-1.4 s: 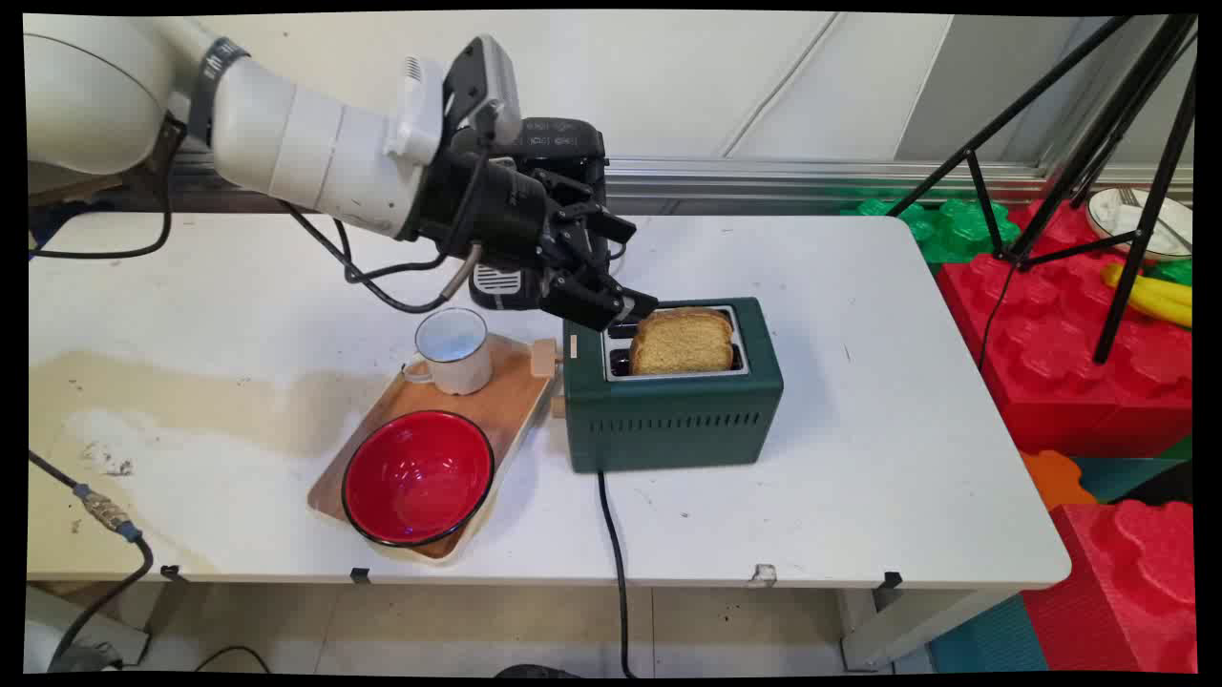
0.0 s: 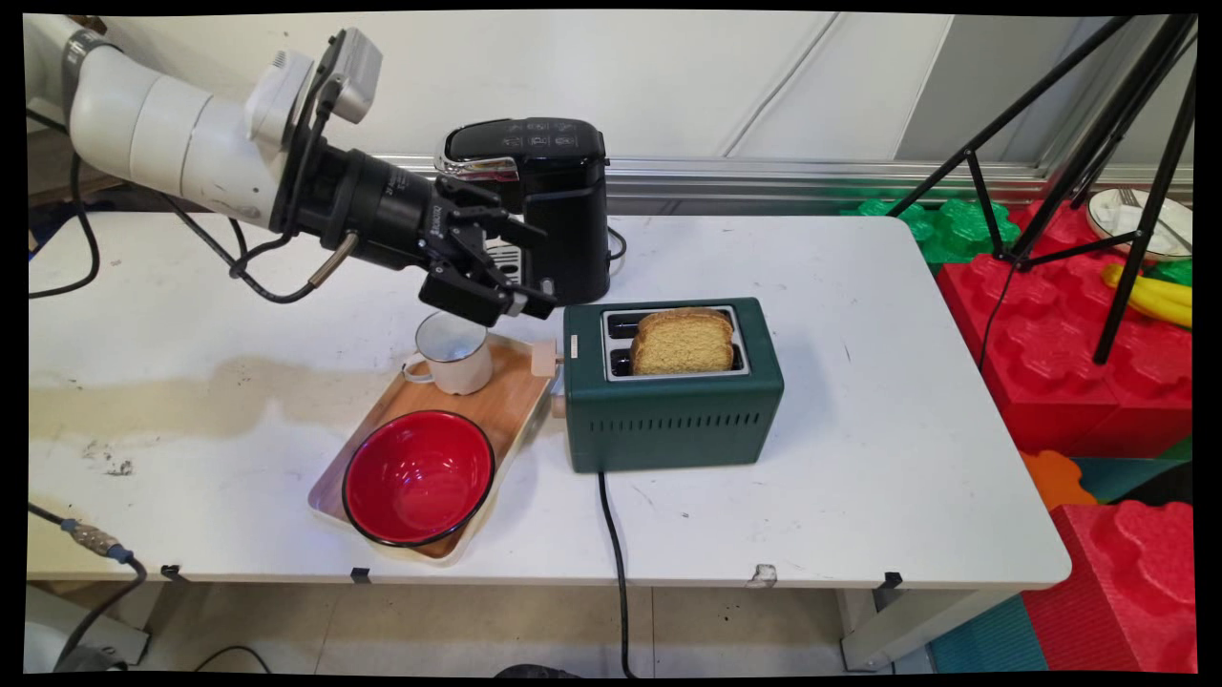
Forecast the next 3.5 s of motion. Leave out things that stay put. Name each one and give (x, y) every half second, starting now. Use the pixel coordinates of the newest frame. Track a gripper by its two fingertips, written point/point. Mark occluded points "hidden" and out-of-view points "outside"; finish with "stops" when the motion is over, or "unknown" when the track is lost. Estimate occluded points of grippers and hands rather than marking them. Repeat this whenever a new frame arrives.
beige toaster lever: (544, 357) (544, 357) (544, 357) (544, 357) (544, 357) (544, 359) (544, 368) (546, 384)
black robot gripper: (548, 309)/(542, 237) (547, 312)/(548, 277) (538, 327)/(542, 313) (536, 347)/(540, 337) (539, 353)/(543, 343) (546, 355)/(550, 345) (554, 365)/(557, 355) (554, 382)/(557, 372)

